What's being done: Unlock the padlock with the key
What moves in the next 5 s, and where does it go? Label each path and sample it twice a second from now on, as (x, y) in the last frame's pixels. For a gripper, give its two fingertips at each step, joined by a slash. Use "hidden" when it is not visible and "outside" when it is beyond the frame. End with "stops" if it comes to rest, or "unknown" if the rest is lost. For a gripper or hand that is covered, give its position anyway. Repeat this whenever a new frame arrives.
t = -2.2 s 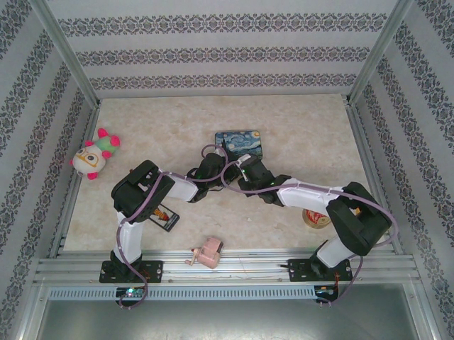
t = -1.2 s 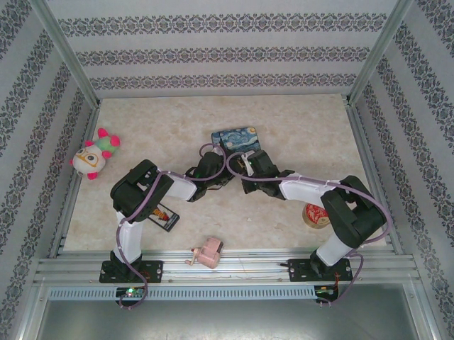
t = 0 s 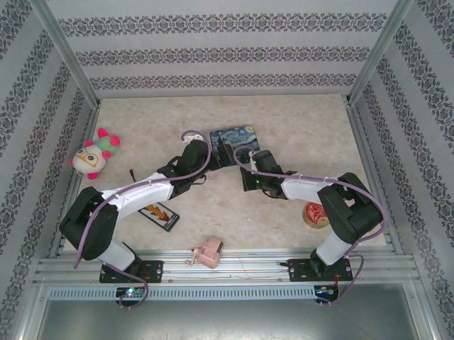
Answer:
small black padlock: hidden hidden hidden (241, 169) (240, 167) (240, 166) (241, 164) (241, 163) (242, 162) stops
robot's left gripper: (208, 158)/(229, 150) (203, 151)/(226, 149) stops
robot's right gripper: (245, 178)/(245, 178) (247, 179)/(248, 179) (246, 180)/(249, 180) (244, 177)/(252, 176) (239, 173)/(249, 173) (240, 172)/(246, 172) (242, 171)/(243, 171) (243, 168)/(243, 169) stops

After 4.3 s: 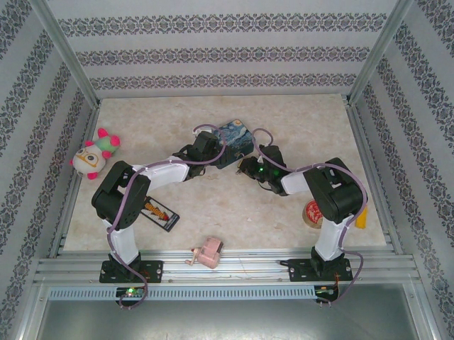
blue Starry Night tin box: (232, 143) (232, 143) (240, 147) (240, 147) (241, 147) (241, 146) (241, 146) (240, 146) (230, 150) stops
small black padlock: (242, 161) (243, 159) (248, 166) (250, 165) (252, 163) (254, 162) (255, 161) (255, 159) (261, 166) (268, 181) (271, 183)
small silver key: (238, 171) (239, 170) (244, 176) (245, 175) (247, 173) (248, 171) (249, 169) (250, 167) (257, 177) (267, 192) (272, 194)
robot's left gripper: (200, 153)/(223, 152) (202, 153)/(223, 152) (200, 156)/(223, 154) (204, 154)/(226, 151) (204, 155)/(226, 151) (205, 155)/(225, 151) (206, 155)/(224, 151) (206, 154)/(222, 151) (190, 150)/(202, 146) (187, 146)/(207, 139) (176, 154)/(197, 147)
robot's right gripper: (241, 164)/(242, 165) (243, 163)/(243, 163) (248, 169)/(248, 170) (249, 169)/(250, 169) (251, 166)/(252, 167) (253, 164)/(254, 165) (254, 161)/(255, 162) (255, 160)/(256, 160) (259, 166)/(259, 167) (270, 183)/(271, 184) (274, 189)/(275, 189)

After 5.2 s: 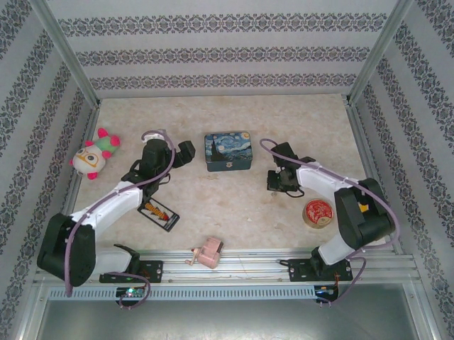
robot's left gripper: (168, 154)/(189, 146) (156, 158)/(178, 149) (154, 158)/(175, 148) (154, 158)/(175, 148) (154, 158)/(175, 148) (156, 160)/(177, 150) (156, 160)/(177, 150) (138, 162)/(161, 152) (123, 172)/(148, 166) (127, 171)/(152, 170) (141, 163)/(165, 166)
robot's right gripper: (274, 186)/(275, 186) (278, 180)/(280, 180) (277, 181)/(282, 181) (272, 182)/(278, 180) (268, 183)/(269, 182) (272, 182)/(275, 181) (260, 177)/(272, 175) (286, 169)/(313, 172) (296, 162)/(322, 166) (302, 162)/(327, 165) (300, 161)/(325, 163)

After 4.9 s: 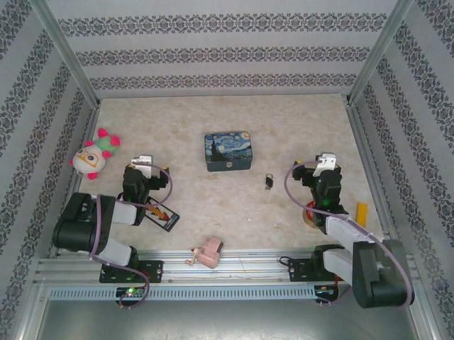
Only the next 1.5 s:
robot's left gripper: (139, 165)/(163, 167) (139, 155)/(162, 158) stops
robot's right gripper: (301, 161)/(326, 164) (296, 160)/(320, 161) (292, 157)/(314, 156) (290, 157)/(312, 155)

